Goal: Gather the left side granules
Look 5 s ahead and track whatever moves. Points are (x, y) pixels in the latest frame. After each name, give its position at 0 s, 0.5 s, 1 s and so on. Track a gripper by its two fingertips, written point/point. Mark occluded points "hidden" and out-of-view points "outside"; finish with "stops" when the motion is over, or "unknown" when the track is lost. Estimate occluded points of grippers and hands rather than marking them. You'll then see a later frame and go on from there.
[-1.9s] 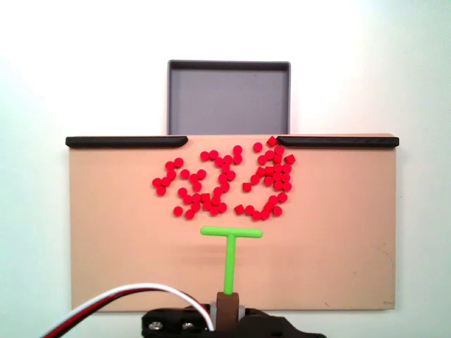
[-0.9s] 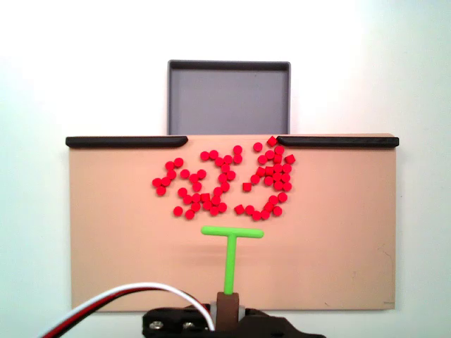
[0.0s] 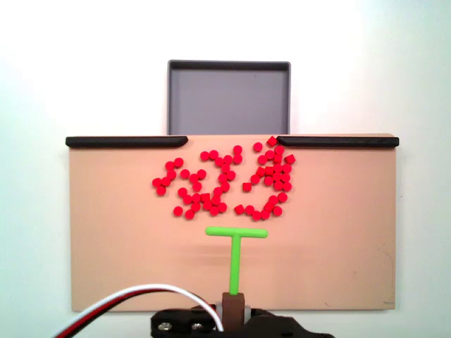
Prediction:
green T-shaped pusher with brown handle: (235, 272) (220, 270) (146, 261) (99, 242) (89, 230) (84, 219) (88, 203) (98, 195) (110, 189) stops
black robot gripper: (219, 305)/(247, 307) (199, 296)/(225, 306) (116, 275)/(137, 294) (66, 246)/(80, 270) (59, 225)/(65, 252) (55, 210)/(57, 237) (59, 195)/(62, 221) (70, 187)/(73, 211) (82, 180)/(85, 204) (84, 177)/(85, 200) (87, 178)/(88, 202)

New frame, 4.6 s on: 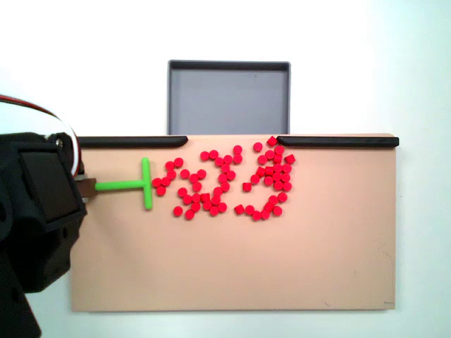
green T-shaped pusher with brown handle: (111, 186) (113, 188) (113, 188) (119, 186) (126, 184) (135, 183) (142, 182) (149, 181) (156, 179) (160, 178) (163, 177)
cluster of red granules: (200, 182) (200, 182) (200, 182) (201, 182) (202, 182) (204, 182) (206, 182) (208, 182) (211, 183) (213, 183) (215, 183)
black robot gripper: (84, 177)/(85, 200) (87, 179)/(89, 202) (87, 179)/(89, 202) (93, 176)/(94, 200) (101, 174)/(101, 198) (111, 172)/(111, 196) (119, 170)/(119, 194) (126, 169)/(126, 193) (134, 167)/(134, 191) (139, 166)/(139, 190) (142, 165)/(142, 189)

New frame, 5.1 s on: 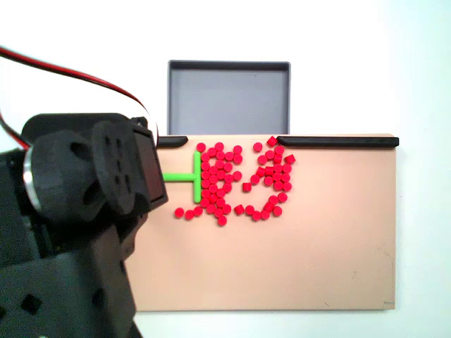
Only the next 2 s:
green T-shaped pusher with brown handle: (163, 177) (142, 187) (215, 228) (228, 232) (240, 235)
black robot gripper: (142, 165)/(142, 189) (106, 178)/(110, 206) (186, 255)/(211, 267) (206, 261)/(233, 268) (226, 268)/(254, 269)

